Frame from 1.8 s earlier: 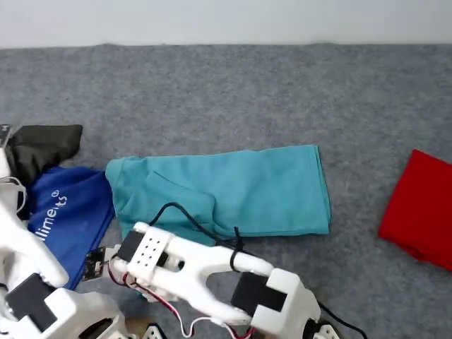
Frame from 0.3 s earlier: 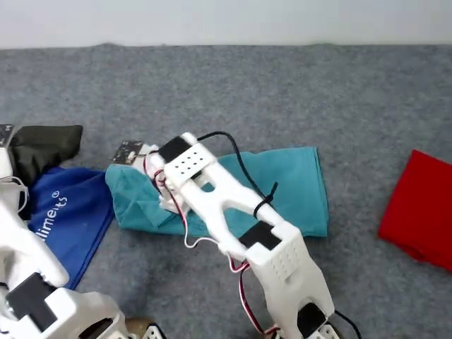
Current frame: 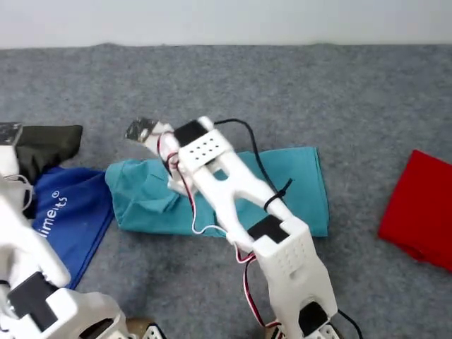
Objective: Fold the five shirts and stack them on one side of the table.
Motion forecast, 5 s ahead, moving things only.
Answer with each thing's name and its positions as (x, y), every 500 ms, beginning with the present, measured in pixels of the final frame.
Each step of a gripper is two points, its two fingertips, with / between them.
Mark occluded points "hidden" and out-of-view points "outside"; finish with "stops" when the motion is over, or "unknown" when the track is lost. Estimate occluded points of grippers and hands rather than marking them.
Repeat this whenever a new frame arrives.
teal shirt: (218, 194) (218, 194) (218, 194) (218, 194) (218, 194) (218, 194) (218, 194) (223, 194) (244, 198) (248, 198) (252, 198)
left gripper: (20, 218)/(27, 214) (32, 217)/(40, 213) (14, 227)/(21, 223) (3, 238)/(10, 235) (2, 248)/(9, 244) (2, 251)/(9, 248) (2, 251)/(9, 248) (2, 251)/(9, 248) (3, 250)/(10, 246) (10, 242)/(17, 238) (16, 234)/(23, 230)
right gripper: (180, 193)/(192, 182) (170, 198)/(181, 189) (155, 185)/(165, 176) (174, 184)/(186, 174) (256, 172)/(273, 164) (295, 179)/(315, 173) (305, 194)/(322, 191) (316, 194)/(322, 193) (335, 194)/(341, 195) (314, 192)/(320, 190) (294, 189)/(299, 186)

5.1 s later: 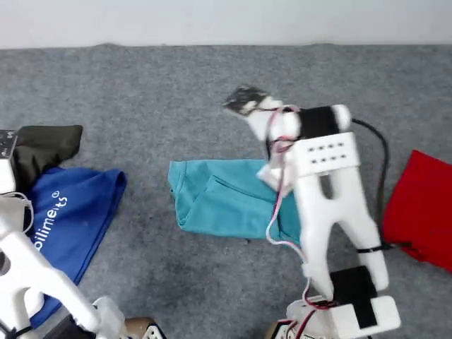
teal shirt: (247, 198) (239, 198) (231, 198) stops
right gripper: (280, 189)/(286, 186) (239, 187)/(245, 183) (197, 186)/(203, 181) (181, 193)/(187, 188) (181, 206)/(187, 200) (191, 207)/(198, 200) (190, 219)/(198, 211) (176, 223)/(183, 216) (174, 202)/(181, 196) (169, 214)/(176, 209) (173, 218)/(180, 212)

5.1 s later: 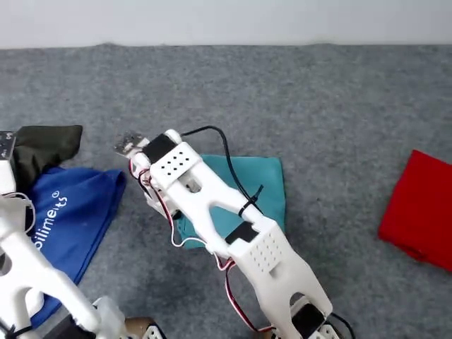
right gripper: (174, 218)/(181, 213) (177, 218)/(184, 213) (174, 199)/(180, 193) (168, 201)/(175, 195) (173, 207)/(180, 202) (173, 226)/(180, 220) (186, 214)/(194, 208) (221, 204)/(234, 196) (228, 208)/(249, 200) (236, 213)/(265, 203) (246, 216)/(273, 206)

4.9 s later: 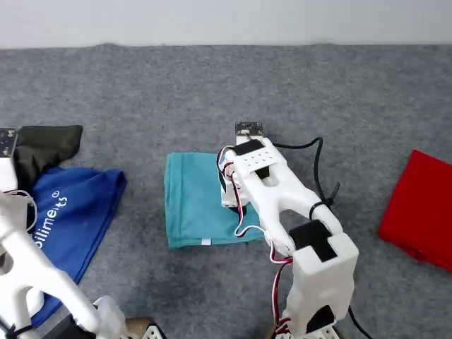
teal shirt: (220, 198) (238, 205) (264, 200) (286, 184) (285, 180) (285, 177) (285, 177) (300, 177) (337, 180) (374, 182) (406, 184)
right gripper: (241, 215)/(270, 206) (265, 217)/(281, 210) (294, 199)/(302, 195) (313, 166)/(323, 163) (304, 154)/(320, 153) (292, 145)/(315, 148) (288, 163)/(302, 163) (300, 172)/(309, 171) (337, 171)/(346, 170) (375, 169)/(383, 169) (414, 171)/(422, 172)

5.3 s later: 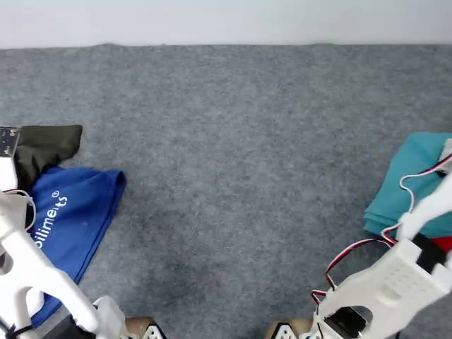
teal shirt: (421, 186) (426, 193) (425, 205) stops
dark olive shirt: (28, 157) (28, 157) (28, 157) (28, 157) (28, 157) (28, 157) (28, 157) (26, 153) (97, 109) (140, 127) (171, 162)
left gripper: (18, 230)/(25, 227) (18, 230)/(25, 227) (18, 230)/(25, 227) (20, 232)/(27, 229) (11, 230)/(16, 224) (2, 228)/(6, 220) (0, 204)/(2, 196) (0, 171)/(1, 167) (63, 127)/(70, 127) (87, 141)/(100, 141) (96, 169)/(115, 170)
right gripper: (439, 174)/(446, 176) (451, 182)/(451, 186) (451, 196)/(451, 202) (446, 196)/(451, 203) (420, 220)/(426, 227) (393, 244)/(401, 250) (388, 249)/(395, 254) (388, 249)/(395, 254) (388, 249)/(395, 254) (362, 240)/(370, 242) (329, 228)/(337, 229)

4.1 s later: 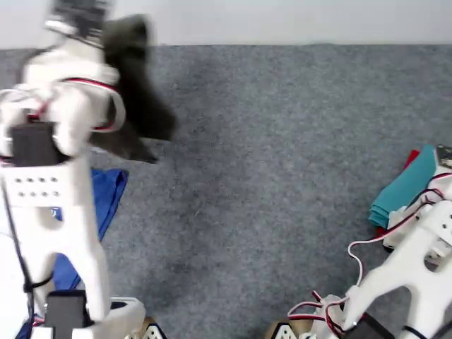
dark olive shirt: (115, 99) (146, 134) (177, 169) (202, 196) (203, 196) (204, 196) (201, 190) (194, 186) (186, 186) (180, 187) (179, 187)
left gripper: (79, 118)/(87, 118) (89, 146)/(103, 147) (98, 175)/(119, 175) (113, 208)/(138, 212) (138, 235)/(161, 246) (164, 241)/(174, 246) (150, 211)/(157, 213) (96, 179)/(103, 177) (60, 176)/(66, 172) (37, 179)/(42, 174) (37, 179)/(42, 174)
right gripper: (388, 249)/(395, 254) (355, 237)/(363, 240) (323, 226)/(331, 226) (303, 217)/(311, 215) (318, 221)/(327, 221) (320, 223)/(328, 223) (320, 224)/(328, 224) (320, 225)/(328, 225) (281, 227)/(293, 222) (235, 230)/(251, 219) (207, 230)/(221, 219)

